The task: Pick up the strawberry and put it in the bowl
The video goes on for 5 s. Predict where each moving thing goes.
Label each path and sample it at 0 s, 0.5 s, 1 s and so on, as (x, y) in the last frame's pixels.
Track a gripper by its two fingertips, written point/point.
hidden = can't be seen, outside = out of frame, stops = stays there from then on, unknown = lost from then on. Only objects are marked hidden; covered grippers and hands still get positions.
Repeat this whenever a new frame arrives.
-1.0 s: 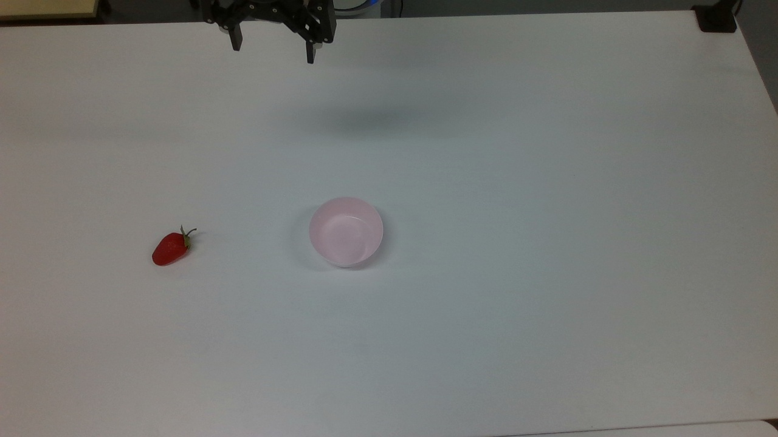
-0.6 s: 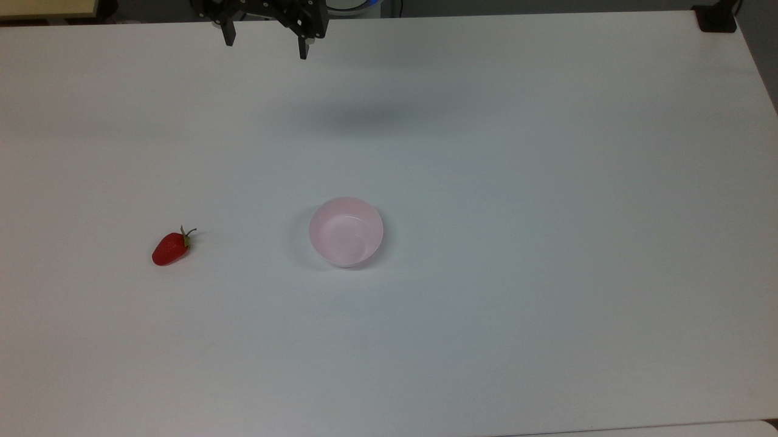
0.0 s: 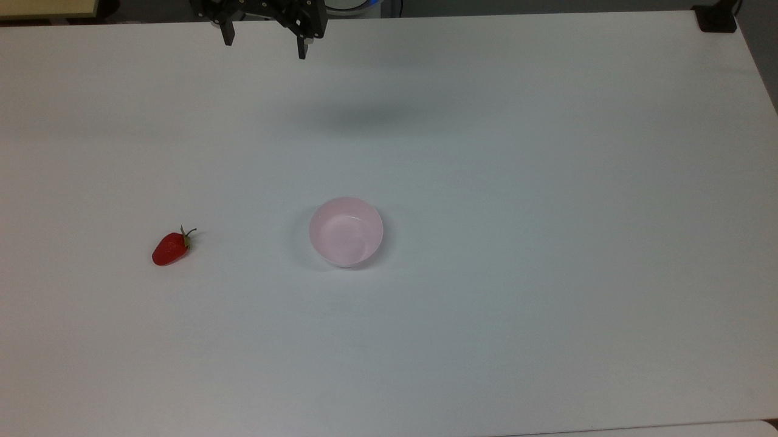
red strawberry: (171, 248) (171, 248) (171, 248) (171, 248) (171, 248) (171, 248) (165, 249) (186, 248) (298, 224) (344, 224) (336, 237)
gripper: (233, 41)/(300, 52) (233, 86)/(297, 98) (199, 136)/(252, 159) (164, 191)/(200, 225) (151, 212)/(183, 246) (155, 225)/(186, 257) (163, 241)/(179, 258) (174, 246)/(195, 260) (293, 221)/(320, 228) (334, 221)/(360, 225) (311, 212)/(364, 222)

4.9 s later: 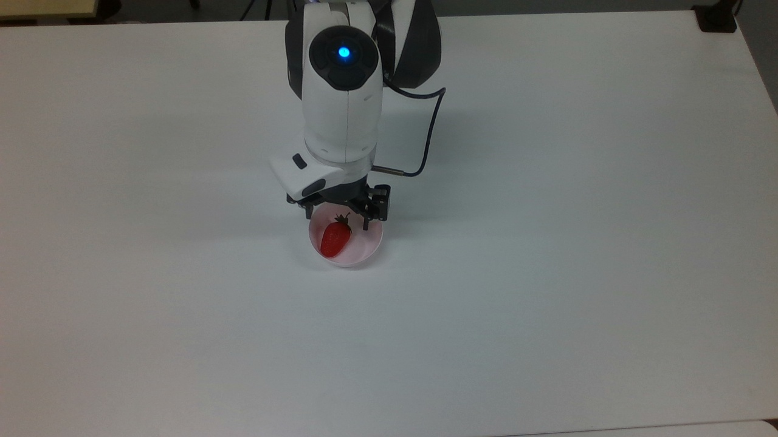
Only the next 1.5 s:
gripper: (314, 215)/(364, 225) (296, 156)/(356, 169) (275, 87)/(339, 101) unknown

